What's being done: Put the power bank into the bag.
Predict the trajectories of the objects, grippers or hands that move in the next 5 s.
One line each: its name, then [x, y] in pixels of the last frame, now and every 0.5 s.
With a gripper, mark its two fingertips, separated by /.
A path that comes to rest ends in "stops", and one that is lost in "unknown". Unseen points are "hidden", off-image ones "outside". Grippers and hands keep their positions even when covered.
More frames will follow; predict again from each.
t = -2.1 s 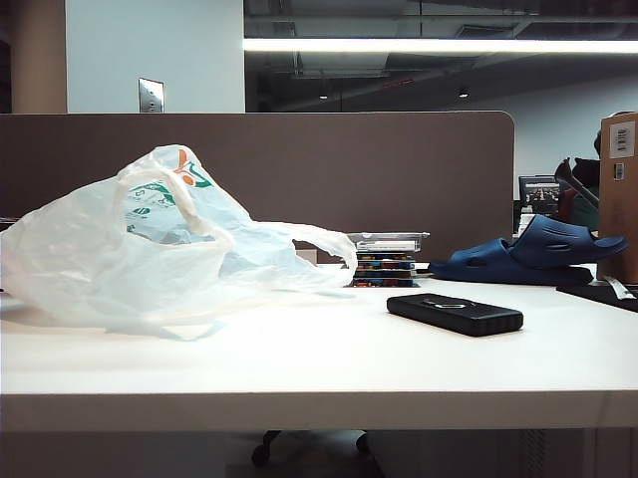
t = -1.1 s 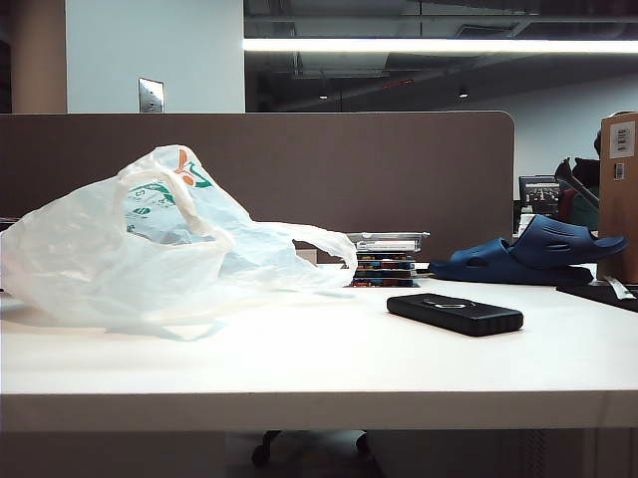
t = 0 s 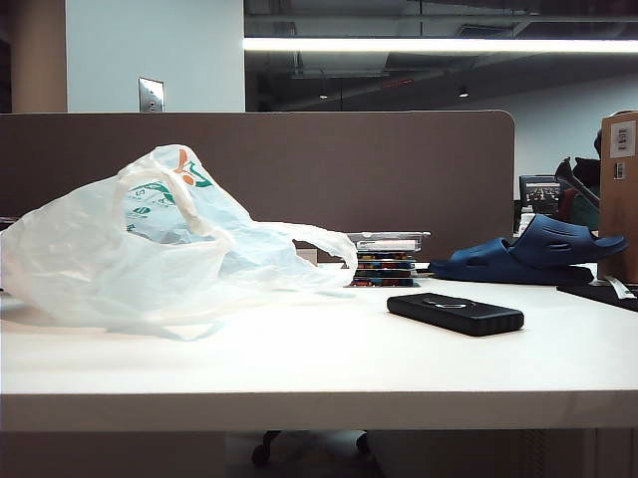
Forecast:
robot's right gripper: outside outside outside outside [493, 45]/[566, 79] [464, 114]/[531, 134] [439, 158]/[498, 172] [430, 215]/[485, 224] [418, 265]/[470, 267] [415, 279]/[465, 277] [418, 312]/[468, 309]

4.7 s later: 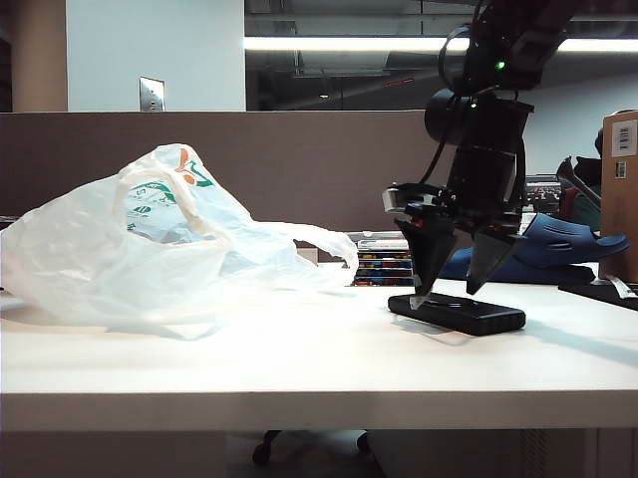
black power bank: [455, 314] [455, 314] [454, 314] [453, 314] [453, 314] [448, 276] [420, 258] [389, 235] [370, 209] [341, 204] [317, 201]
robot's left gripper: outside outside outside outside outside outside outside/[24, 1] outside [92, 50]/[124, 49] [143, 104]/[178, 119] [149, 123]/[186, 142]
robot's right gripper: [417, 295]/[467, 293] [417, 318]/[467, 315] [417, 319]/[467, 315] [424, 318]/[465, 316] [427, 318]/[465, 315] [415, 268]/[452, 266] [395, 259]/[432, 261] [365, 240]/[402, 243] [346, 206]/[383, 215] [307, 200]/[344, 211] [289, 197]/[328, 209]

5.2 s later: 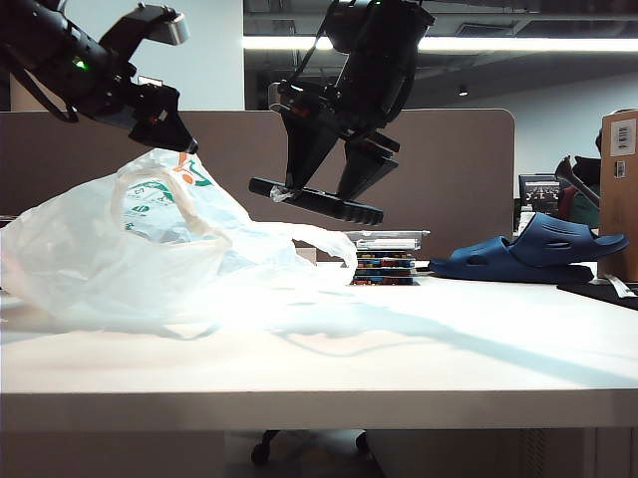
black power bank: [316, 201] [315, 200] [313, 200] [297, 196] [286, 210] [272, 240] [237, 272] [205, 299] [198, 314] hidden hidden
white plastic bag: [161, 247] [161, 247] [160, 250] [179, 247] [219, 238] [213, 232] [181, 233] [151, 237] [144, 248] [148, 245] [147, 251]
robot's left gripper: [158, 131]/[195, 149] [162, 151]/[196, 171] [169, 173]/[177, 180] [188, 168]/[189, 169] [208, 138]/[209, 138] [223, 127]/[224, 127] [228, 123]/[229, 122] [216, 148]/[217, 148] [214, 151]/[215, 151] [205, 150]/[207, 150] [187, 164]/[189, 164]
robot's right gripper: [289, 197]/[328, 209] [289, 197]/[327, 209] [287, 196]/[326, 209] [264, 188]/[304, 204] [258, 198]/[299, 216] [243, 226]/[283, 241] [210, 252]/[250, 268] [152, 276]/[196, 294] [154, 295]/[215, 316] [181, 257]/[243, 278] [209, 218]/[269, 241]

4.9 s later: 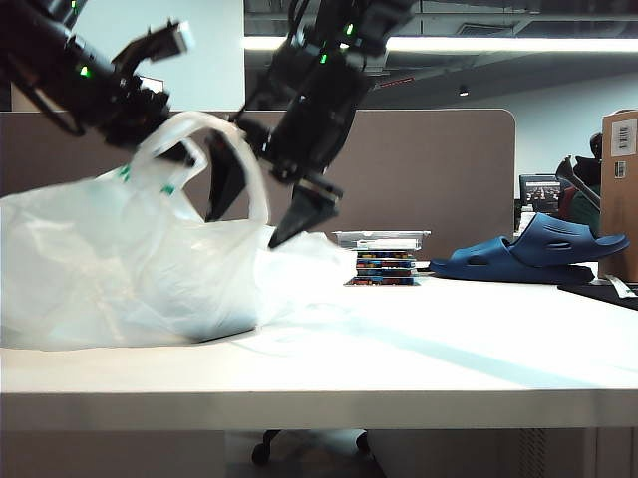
robot's left gripper: [193, 160]/[195, 161] [185, 158]/[187, 158] [178, 145]/[197, 149] [174, 125]/[201, 126] [149, 112]/[175, 105] [88, 39]/[120, 37] outside outside outside stops
robot's right gripper: [206, 227]/[266, 250] [224, 221]/[285, 245] [281, 165]/[336, 187] [325, 124]/[379, 145] [332, 109]/[386, 130] [355, 86]/[412, 108] outside outside outside outside outside

